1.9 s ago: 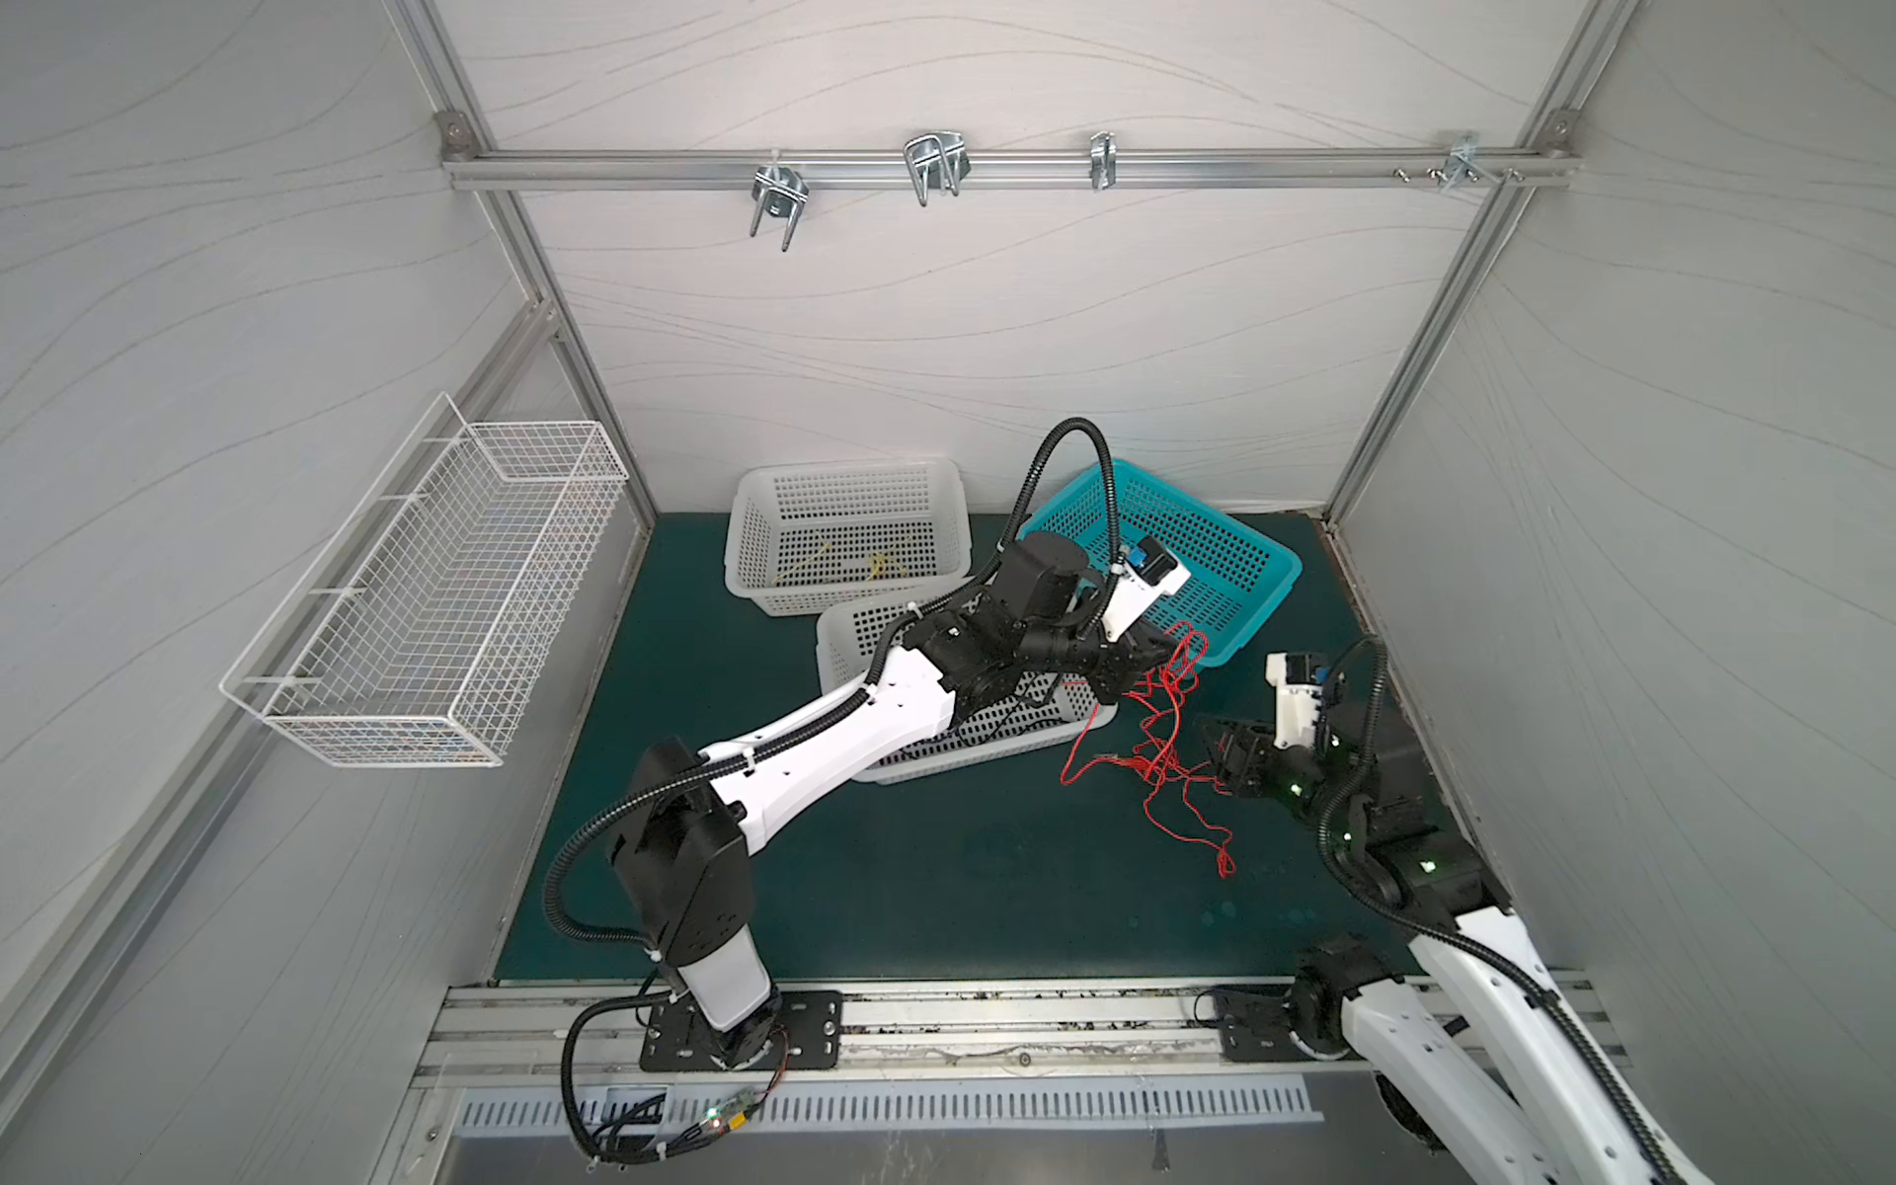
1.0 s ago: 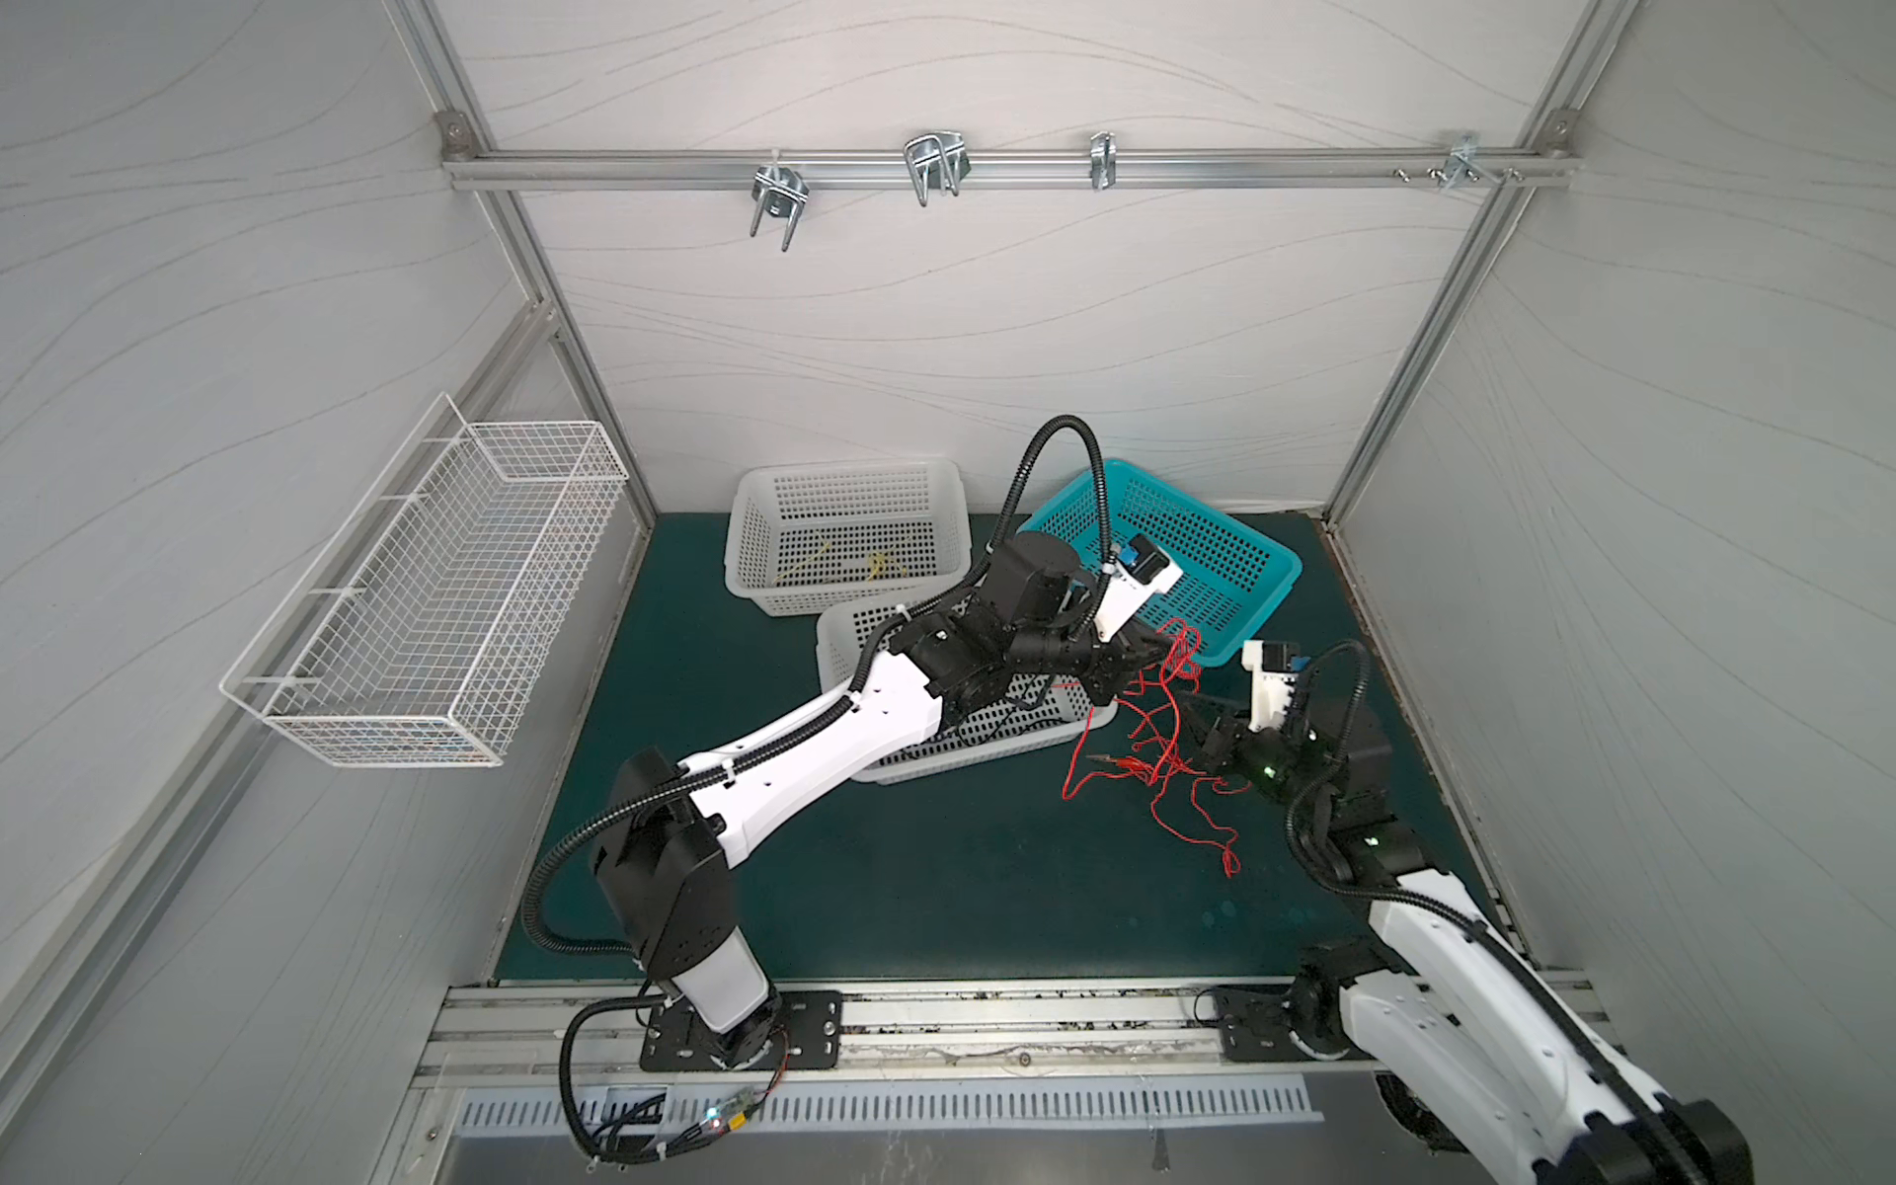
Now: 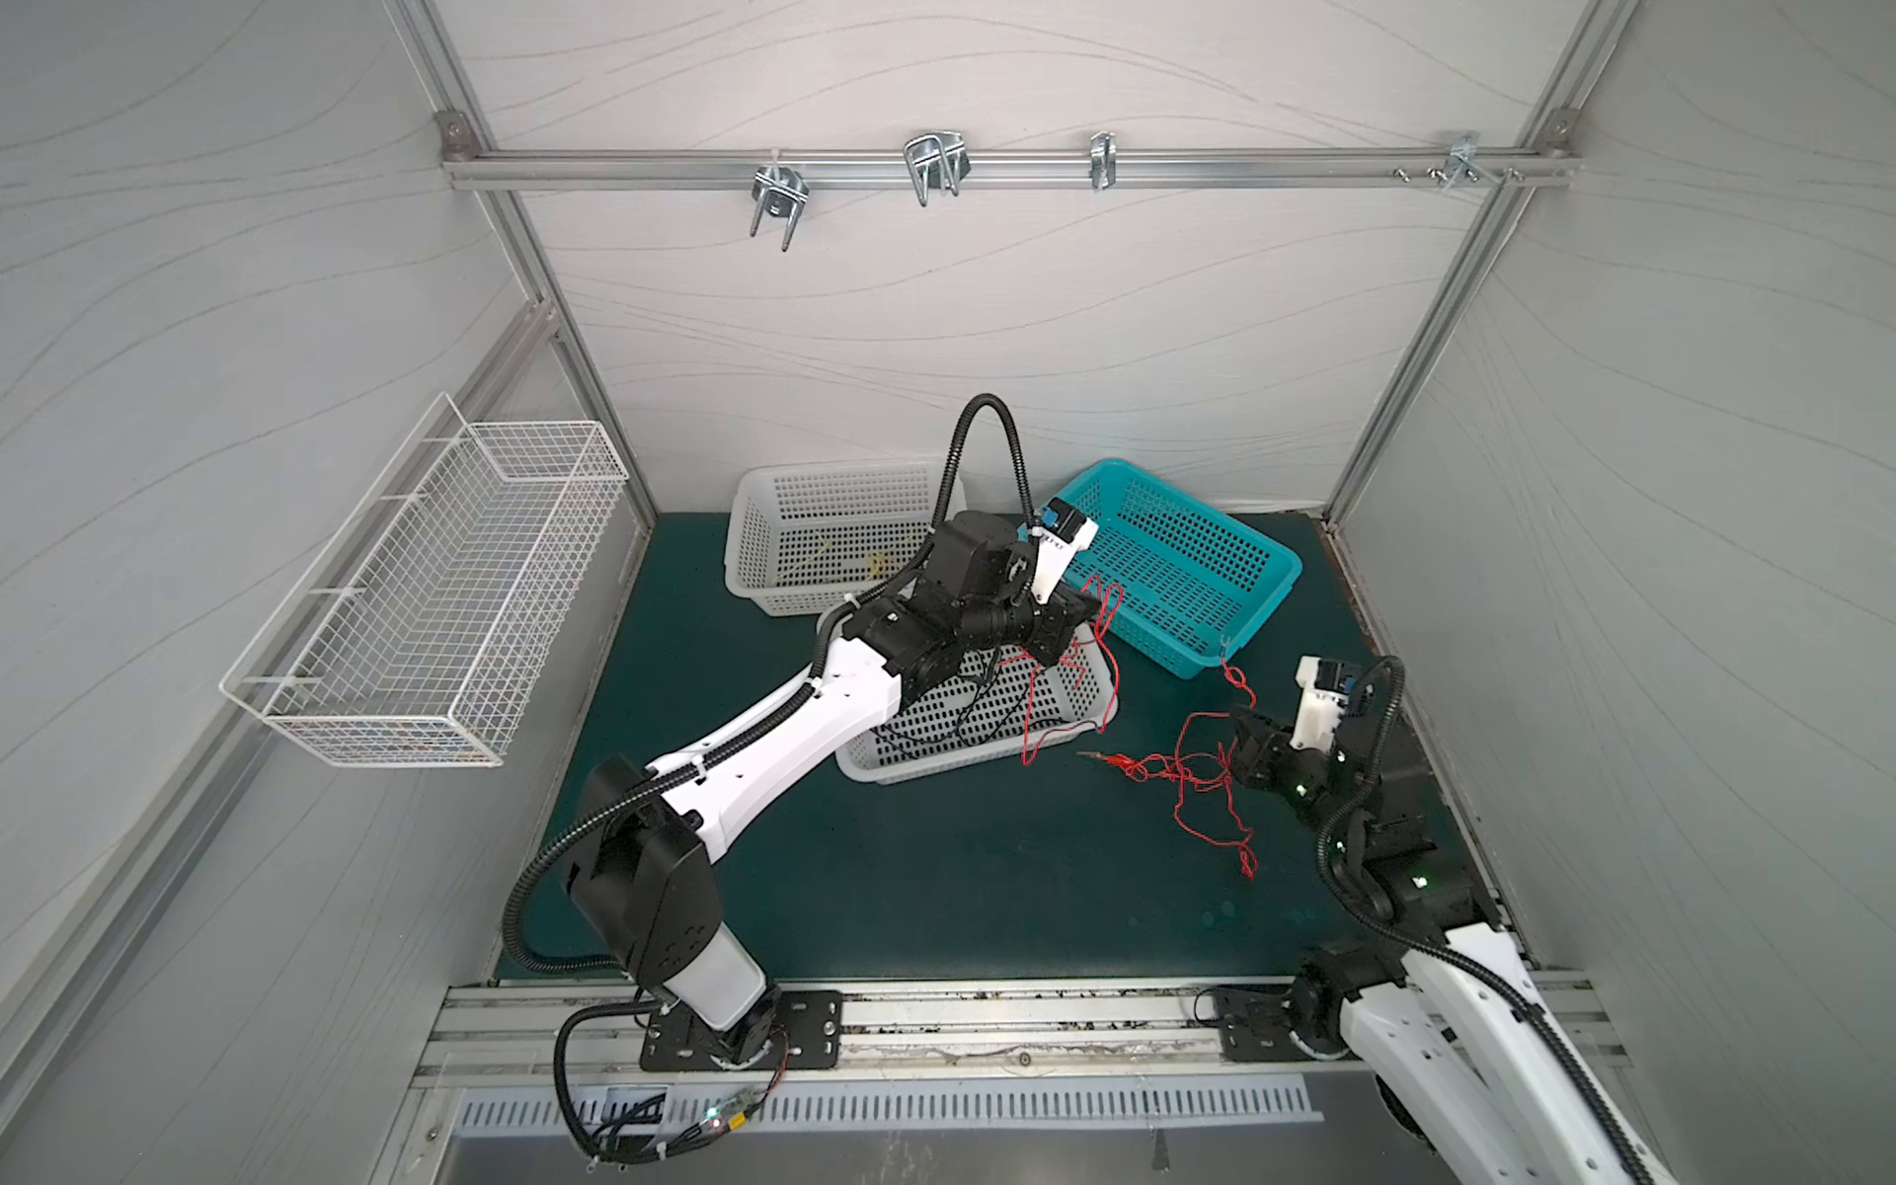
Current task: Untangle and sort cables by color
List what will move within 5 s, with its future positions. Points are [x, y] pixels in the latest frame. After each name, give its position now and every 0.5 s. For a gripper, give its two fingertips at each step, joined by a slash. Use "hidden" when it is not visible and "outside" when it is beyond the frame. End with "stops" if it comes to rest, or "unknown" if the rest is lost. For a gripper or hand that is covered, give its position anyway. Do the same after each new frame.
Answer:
red cable: [1078, 664] [1129, 581] [1138, 582] [1142, 600] [1146, 610] [1149, 610] [1149, 610] hidden hidden hidden [1149, 610]
red cable: [1188, 738] [1191, 744] [1191, 744] [1189, 744] [1189, 742] [1190, 735] [1186, 707] [1189, 694] [1215, 672] [1227, 613] [1218, 601]
left gripper: [1102, 601]/[1096, 613] [1132, 524]/[1126, 536] [1146, 525]/[1140, 538] [1140, 535]/[1132, 558] [1143, 534]/[1134, 566] [1161, 546]/[1152, 574] [1176, 624]/[1163, 644] [1210, 672]/[1196, 690] [1227, 655]/[1218, 667] [1241, 604]/[1235, 613] [1235, 595]/[1229, 604]
right gripper: [1235, 738]/[1232, 750] [1238, 755]/[1235, 767] [1235, 755]/[1232, 767] [1227, 753]/[1224, 765] [1229, 747]/[1226, 759] [1239, 726]/[1236, 738] [1243, 667]/[1238, 678] [1239, 636]/[1233, 648] [1241, 625]/[1235, 637] [1238, 664]/[1232, 702] [1209, 678]/[1206, 714]

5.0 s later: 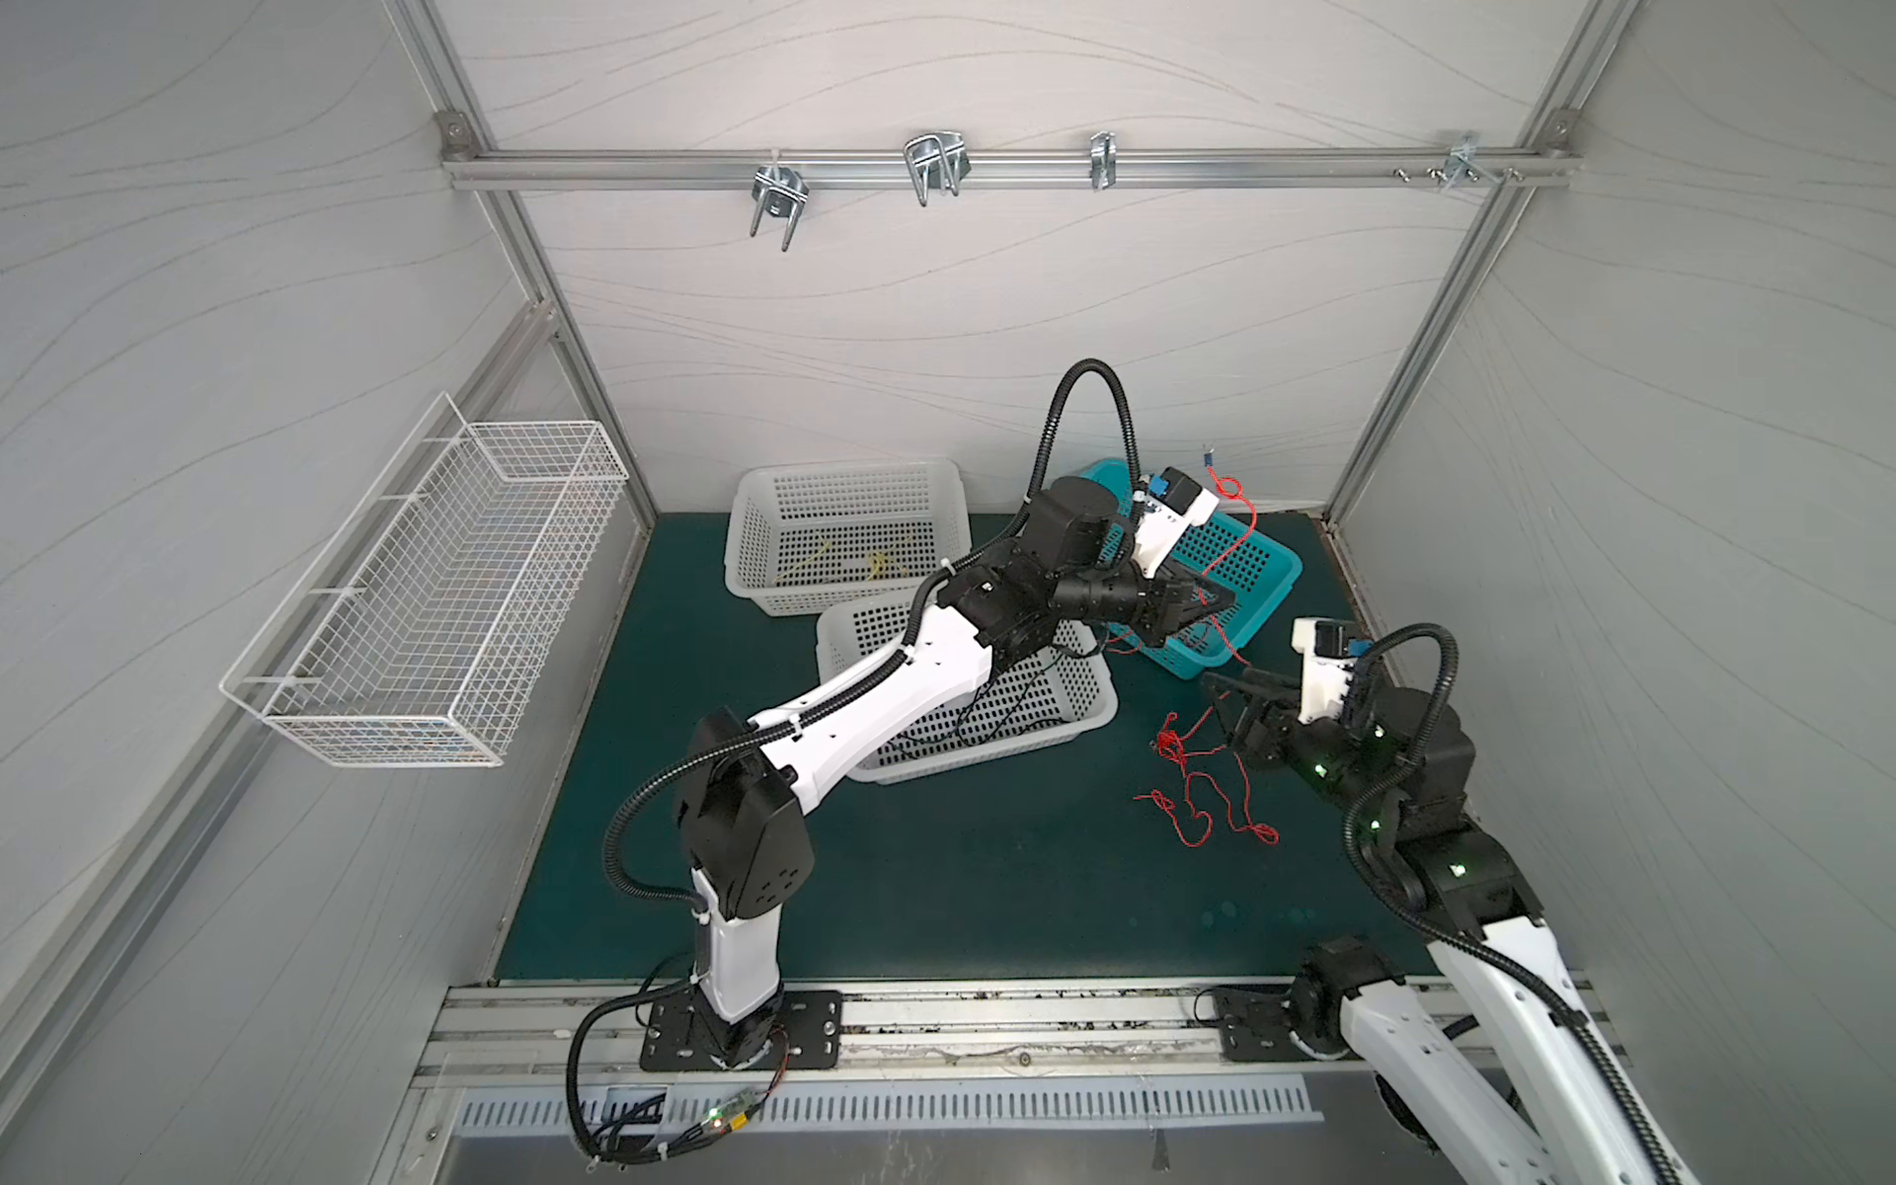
red cable: [1218, 601] [1176, 594] [1174, 596] [1183, 601] [1192, 606] [1239, 572] [1269, 537] [1253, 549] [1197, 610] [1179, 616] [1170, 613]
left gripper: [1235, 595]/[1229, 604] [1193, 576]/[1188, 587] [1180, 578]/[1171, 593] [1174, 586]/[1161, 605] [1168, 594]/[1151, 617] [1141, 612]/[1123, 638] [1128, 621]/[1110, 648] stops
right gripper: [1209, 678]/[1206, 714] [1182, 666]/[1186, 699] [1182, 645]/[1186, 672] [1190, 621]/[1191, 641] [1198, 597]/[1196, 610] [1254, 550]/[1249, 564] [1285, 515]/[1279, 530] [1255, 540]/[1250, 555] [1191, 587]/[1185, 601] [1167, 584]/[1164, 601] [1152, 572]/[1158, 607]

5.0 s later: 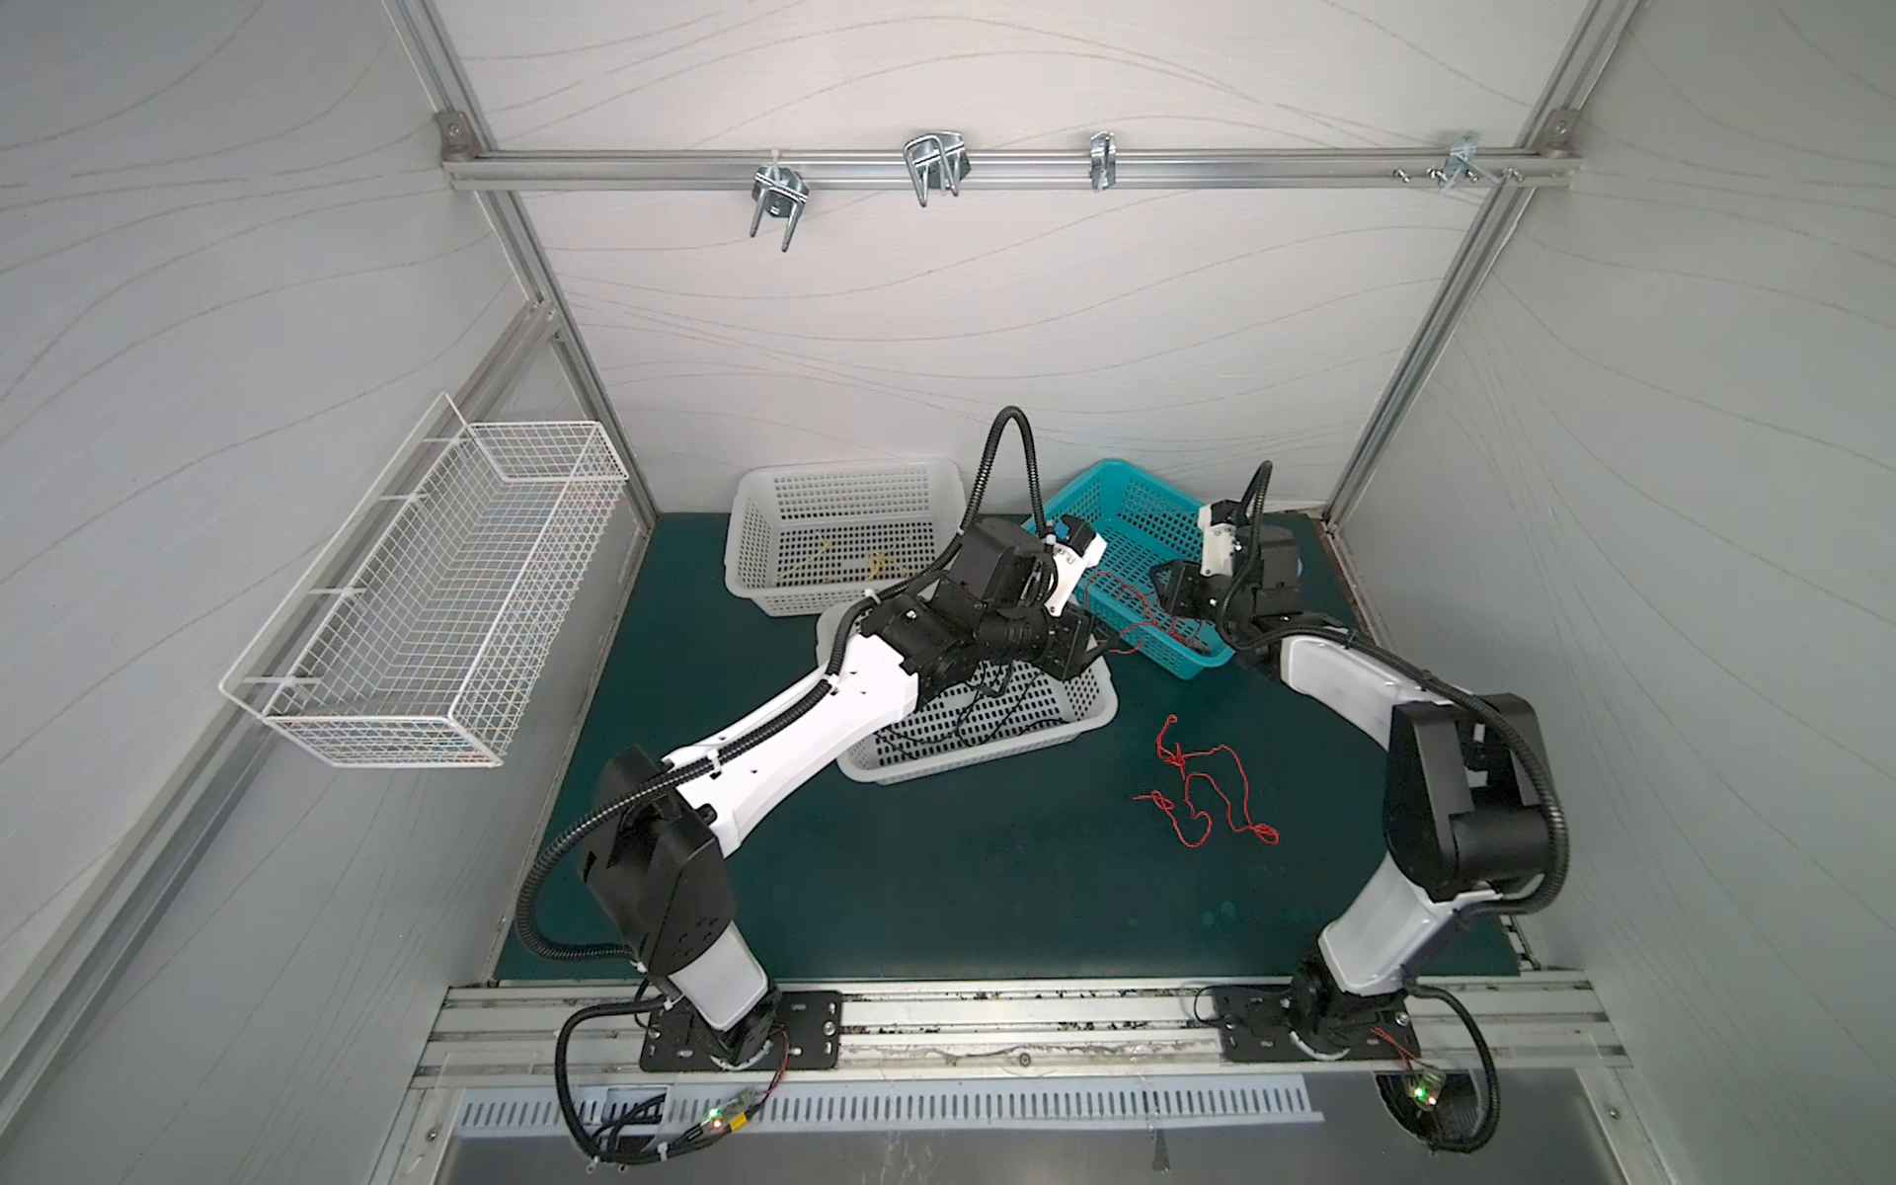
red cable: [1206, 788] [1206, 788] [1206, 788] [1206, 788] [1191, 767] [1186, 671] [1204, 572] [1179, 576] [1171, 591] stops
left gripper: [1120, 631]/[1102, 658] [1116, 642]/[1098, 668] [1116, 646]/[1099, 672] [1112, 659]/[1091, 685] [1093, 646]/[1075, 672] [1061, 639]/[1044, 669] [980, 627]/[966, 663] [888, 649]/[883, 691] [857, 654]/[859, 694] [843, 663]/[849, 701] [817, 675]/[823, 711]
right gripper: [1152, 572]/[1158, 607] [1210, 659]/[1211, 690] [1228, 739]/[1230, 769] [1224, 767]/[1229, 792] [1221, 767]/[1227, 779] [1232, 687]/[1235, 699] [1227, 598]/[1230, 610] [1197, 589]/[1199, 603] [1193, 588]/[1192, 618] [1192, 612]/[1192, 642] [1201, 652]/[1201, 684]

